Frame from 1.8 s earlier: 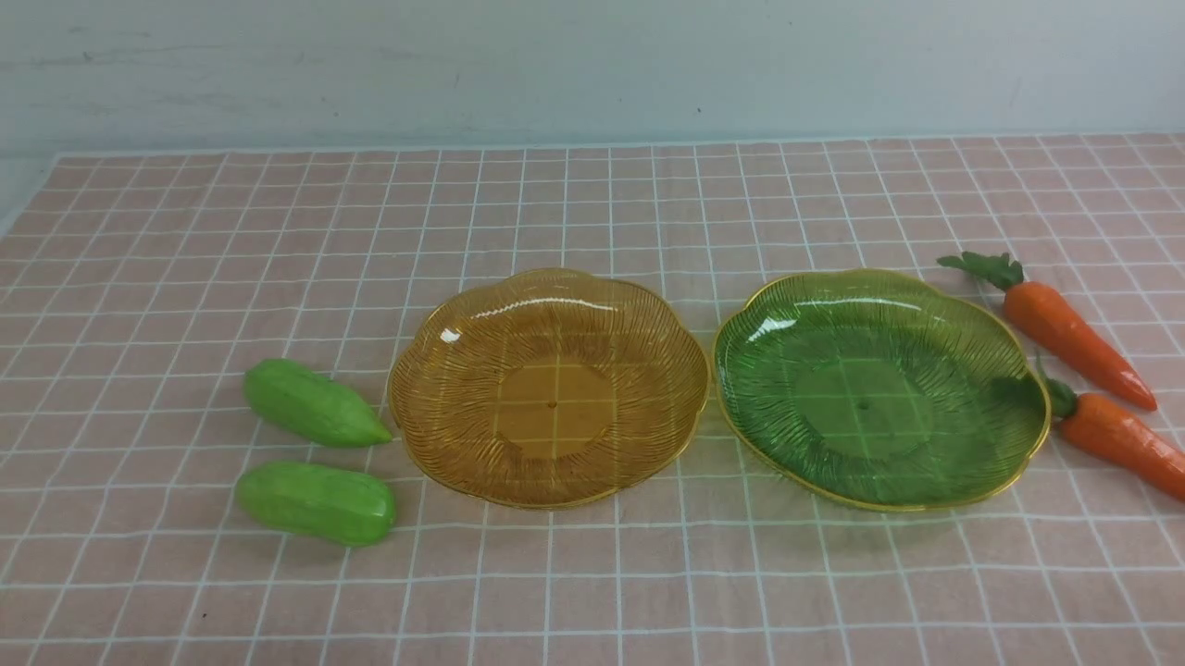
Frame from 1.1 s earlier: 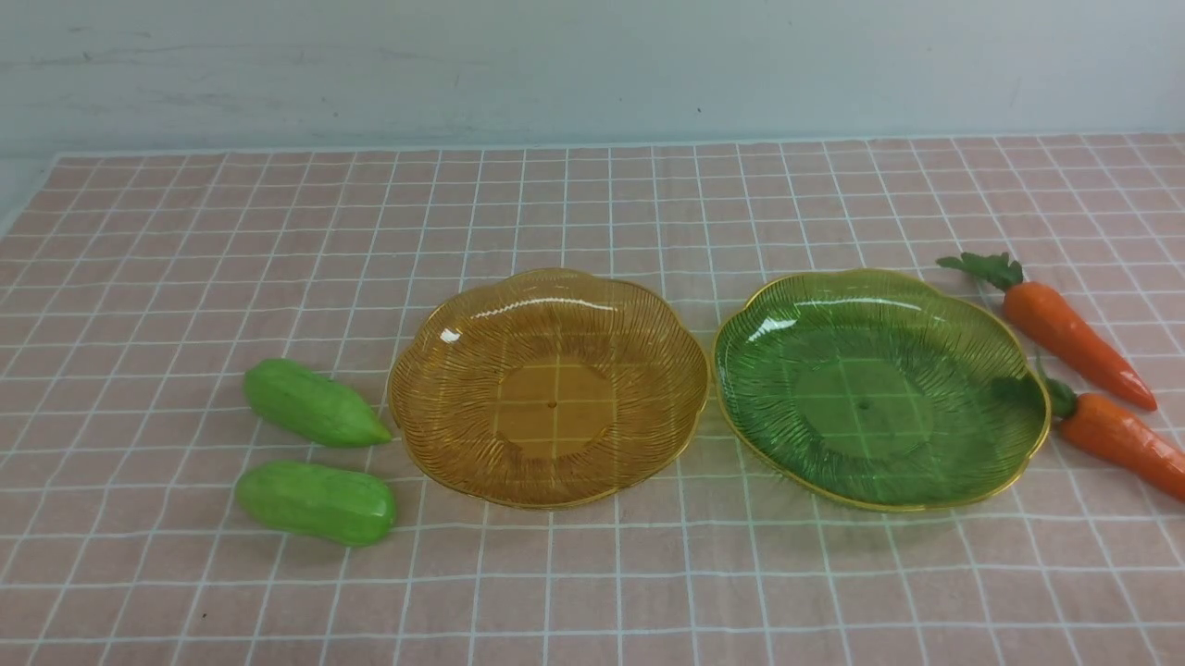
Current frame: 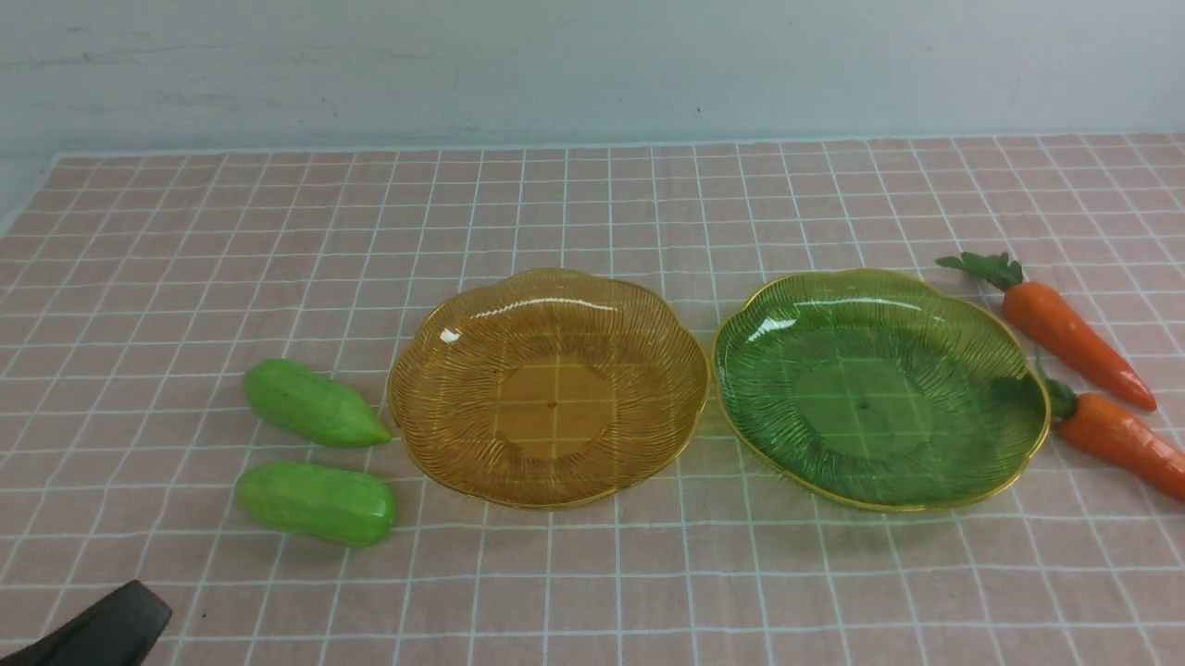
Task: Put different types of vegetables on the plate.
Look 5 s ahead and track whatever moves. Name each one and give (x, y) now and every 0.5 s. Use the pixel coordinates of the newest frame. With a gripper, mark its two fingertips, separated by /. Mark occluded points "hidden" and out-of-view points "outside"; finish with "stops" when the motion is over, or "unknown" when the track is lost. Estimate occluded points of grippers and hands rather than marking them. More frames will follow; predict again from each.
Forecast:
orange carrot: (1117, 435) (1117, 435) (1117, 435) (1117, 435) (1141, 420) (1064, 350) (927, 353) (878, 383) stops
orange carrot: (1061, 329) (1061, 329) (1061, 329) (1061, 329) (1061, 329) (1061, 329) (1061, 329) (1063, 328) (1075, 298) (1027, 290) (920, 372)
robot's left gripper: (111, 603)/(111, 603) outside outside/(243, 664) outside/(246, 663) stops
robot's right gripper: outside (1072, 426)/(1073, 426) (1141, 448)/outside (1114, 484)/(1181, 454) (1164, 481)/outside (966, 329)/(1004, 330) (984, 304)/(1068, 294) (1055, 364)/(1135, 343) (1097, 354)/(1124, 347) (944, 252)/(972, 251) (917, 373)/(1003, 367)

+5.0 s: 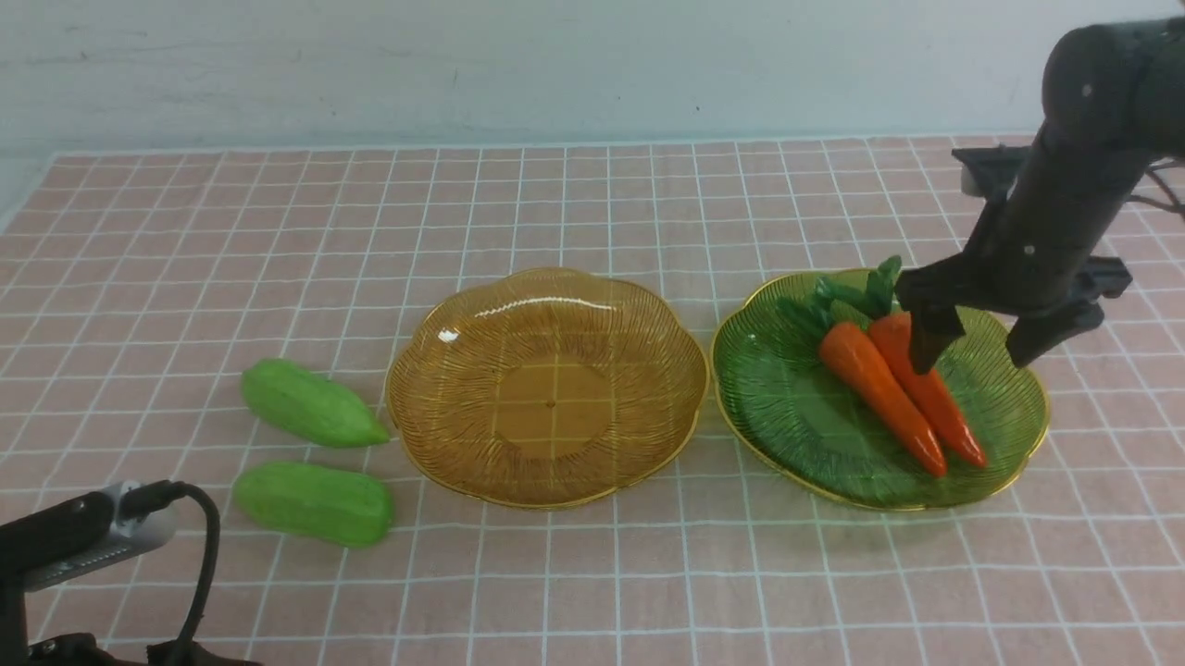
green gourd: (317, 503) (311, 503) (306, 503) (315, 494) (384, 448) (452, 401) (473, 389) stops
pointed green gourd: (315, 403) (315, 403) (315, 403) (315, 403) (315, 403) (315, 403) (315, 403) (348, 395) (430, 376) (512, 356) (571, 367)
robot's left gripper: outside/(253, 662) (199, 542)/(248, 493) (277, 510)/(311, 456) (290, 514)/(317, 463) (336, 451)/(369, 420) (443, 338)/(493, 308) (255, 370)/(312, 330) (253, 401)/(298, 360) (262, 376)/(289, 352) (436, 285)/(469, 276) (564, 324)/(612, 328)
robot's right gripper: (917, 373)/(1003, 367) (984, 359)/(1077, 357) (999, 385)/(1089, 380) (998, 385)/(1088, 380) (998, 385)/(1088, 380) (997, 386)/(1086, 379) (995, 386)/(1084, 379) (990, 386)/(1079, 379) (990, 386)/(1078, 379) (991, 386)/(1076, 378) (1117, 368)/(1120, 367)

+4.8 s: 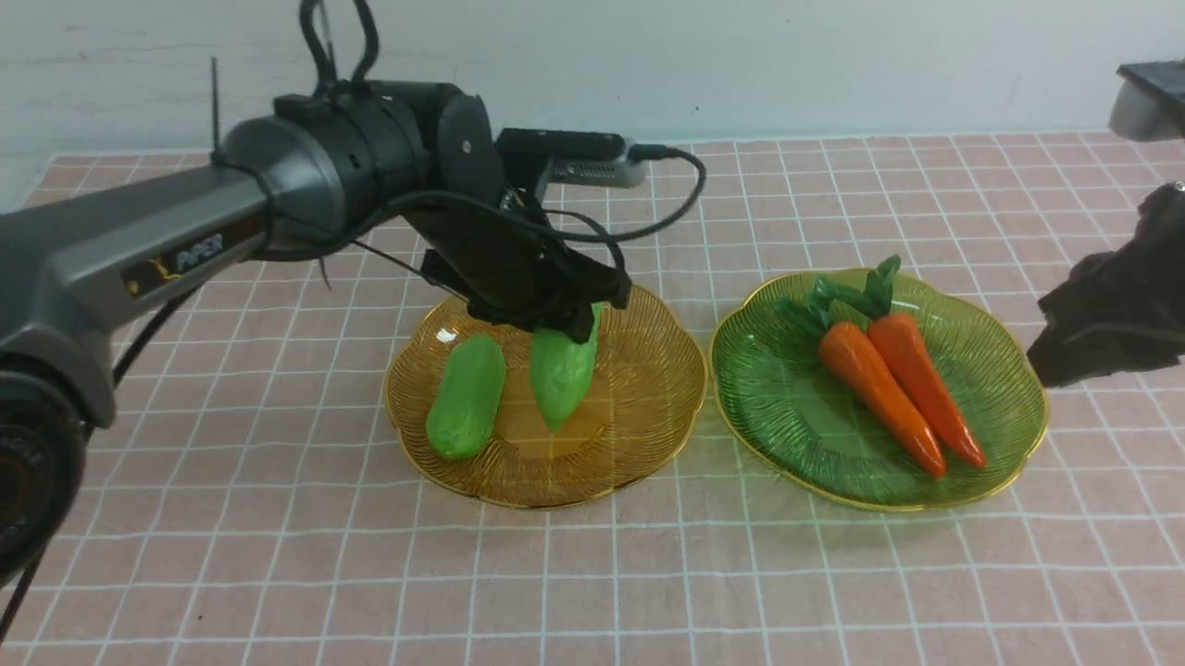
pointed green gourd: (565, 357) (581, 383) stops
robot's left gripper: (543, 299)/(578, 300) (566, 331)/(608, 335) (565, 218)/(565, 218) (548, 210)/(548, 210) (484, 146)/(484, 146) (219, 65)/(219, 65) (63, 461)/(63, 461) (189, 548)/(189, 548) (189, 599)/(189, 599) outside outside
robot's right gripper: (1039, 372)/(1073, 365) outside outside outside outside outside outside stops

